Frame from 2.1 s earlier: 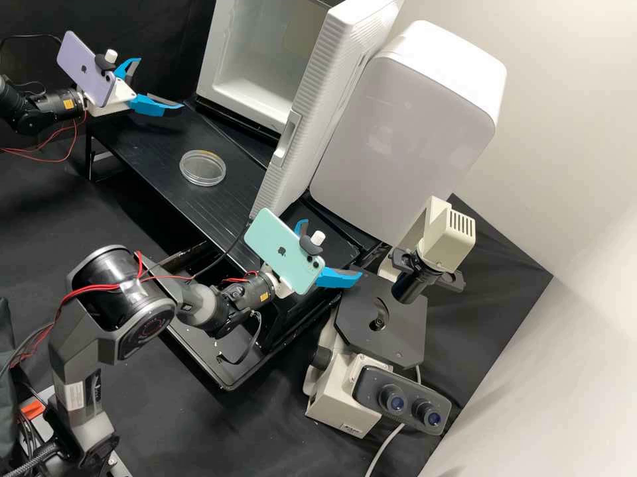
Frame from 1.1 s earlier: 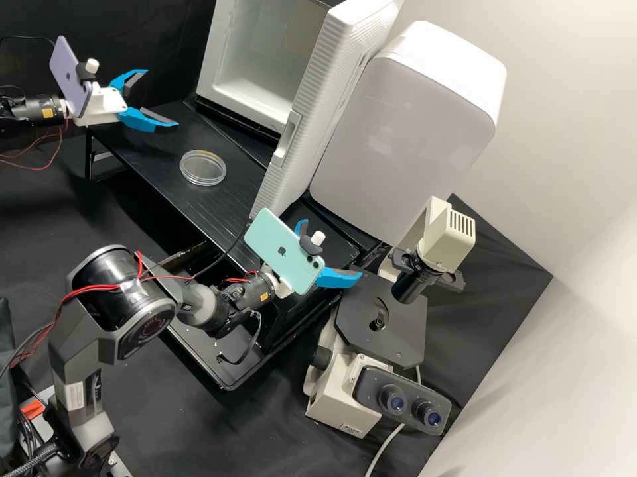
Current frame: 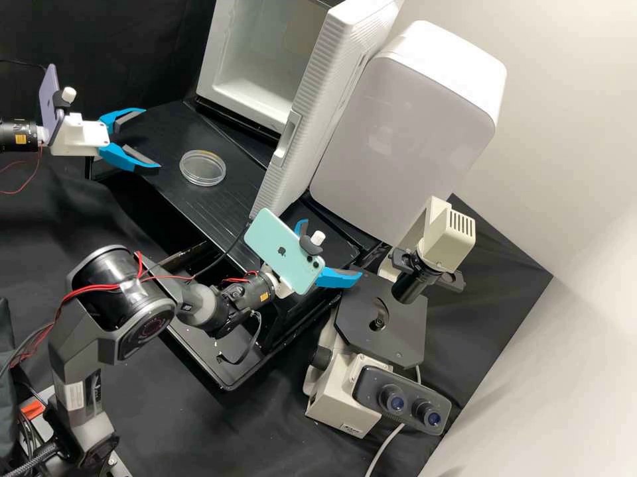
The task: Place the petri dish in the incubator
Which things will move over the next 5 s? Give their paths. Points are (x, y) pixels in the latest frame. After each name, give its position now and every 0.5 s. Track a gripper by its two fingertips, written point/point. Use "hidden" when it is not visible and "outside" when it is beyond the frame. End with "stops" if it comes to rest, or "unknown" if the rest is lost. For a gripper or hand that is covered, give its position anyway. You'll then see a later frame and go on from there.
robot's left gripper: (149, 167)/(135, 115) (159, 180)/(140, 129) (171, 188)/(155, 141) (181, 193)/(167, 146) (192, 192)/(178, 144) (201, 189)/(182, 142) (200, 196)/(184, 149) (200, 197)/(185, 151) (207, 184)/(200, 164) stops

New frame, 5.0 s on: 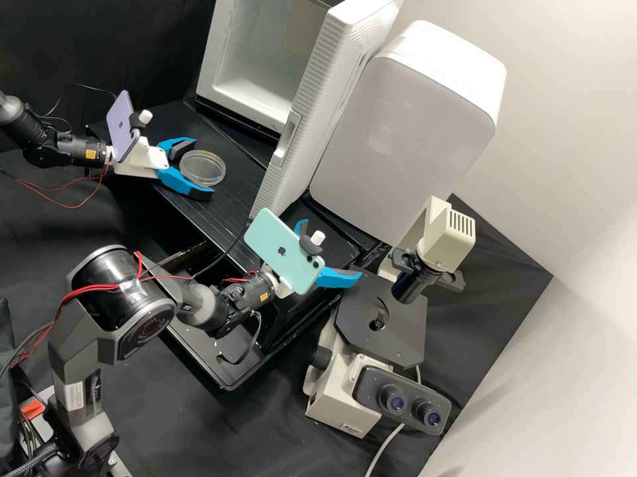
clear petri dish: (203, 168) (203, 168) (203, 168) (203, 168) (203, 166) (204, 163) (204, 163) (203, 160) (209, 147) (220, 128) (231, 109)
robot's left gripper: (207, 183)/(200, 163) (207, 181)/(199, 162) (206, 181)/(198, 161) (206, 181)/(198, 161) (206, 179)/(197, 159) (206, 177)/(197, 158) (206, 177)/(197, 158) (206, 175)/(196, 155) (209, 147)/(198, 127) (209, 136)/(198, 116) (230, 121)/(217, 102)

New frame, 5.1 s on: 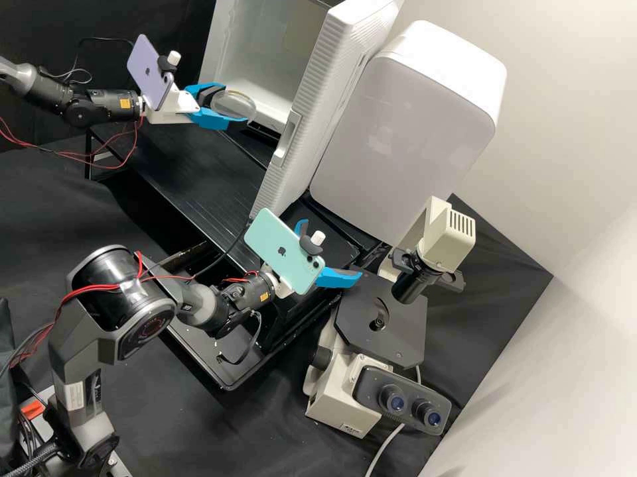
clear petri dish: (233, 105) (250, 103) (261, 106) (267, 106) (272, 103) (276, 94) stops
robot's left gripper: (236, 117)/(222, 99) (259, 113)/(241, 96) (267, 120)/(247, 103) (271, 119)/(250, 102) (281, 117)/(259, 101) (285, 104)/(263, 90) (282, 107)/(259, 92) (294, 119)/(240, 85) (294, 119)/(240, 85) (291, 122)/(239, 86) (284, 124)/(233, 84)

